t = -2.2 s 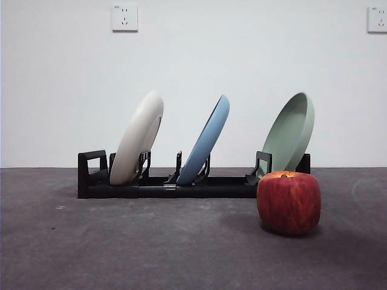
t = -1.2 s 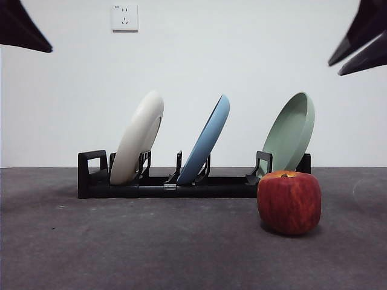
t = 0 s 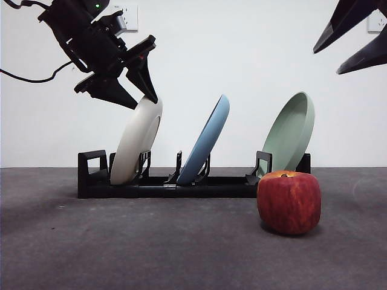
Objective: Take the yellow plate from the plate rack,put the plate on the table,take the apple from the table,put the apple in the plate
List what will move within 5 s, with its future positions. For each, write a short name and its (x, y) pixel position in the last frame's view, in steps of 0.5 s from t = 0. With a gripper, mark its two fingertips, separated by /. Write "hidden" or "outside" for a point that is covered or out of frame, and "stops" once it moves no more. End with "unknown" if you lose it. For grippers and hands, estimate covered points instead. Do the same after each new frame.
pale cream-yellow plate: (137, 138) (139, 130) (130, 49) (127, 65) (137, 140) (148, 217) stops
red apple: (289, 202) (289, 202) (289, 202) (289, 202) (289, 202) (289, 202) (289, 202) (289, 202) (293, 202) (246, 163) (176, 110)
left gripper: (157, 103)/(137, 109) (160, 94)/(153, 92) outside (180, 60)/(172, 53) (187, 135)/(176, 124) (197, 243)/(182, 227) (211, 89)/(176, 85) outside outside outside outside
right gripper: (314, 53)/(337, 73) (314, 53)/(337, 73) (314, 53)/(337, 73) (314, 53)/(337, 73) (314, 53)/(337, 73) (313, 53)/(337, 73) (290, 58)/(331, 85) (261, 148)/(313, 153) (261, 213)/(311, 204) (215, 181)/(262, 177) (144, 123)/(191, 128)

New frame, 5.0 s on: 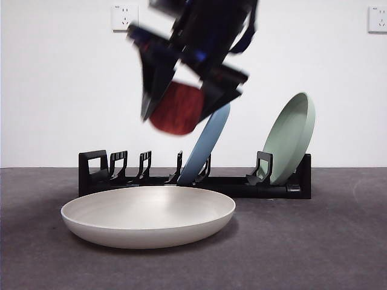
red apple: (177, 107) (162, 190) (161, 197) (155, 197) stops
left gripper: outside outside outside outside outside outside outside outside (62, 61)/(57, 68) (57, 76)/(51, 83) outside
right gripper: (145, 120)/(191, 124) (131, 210)/(181, 203) (131, 218)/(180, 210) (119, 221)/(186, 212) (117, 144)/(182, 149) (162, 47)/(215, 68) (233, 14)/(247, 21) outside (311, 87)/(314, 92) (311, 91)/(314, 96) (311, 91)/(314, 96)

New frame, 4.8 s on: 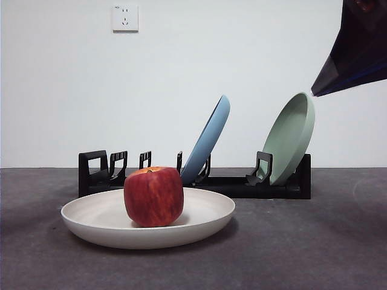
right gripper: (311, 91)/(314, 96) (311, 91)/(314, 96) (311, 91)/(314, 96) (311, 91)/(314, 96) (317, 84)/(320, 89) outside outside outside outside outside outside

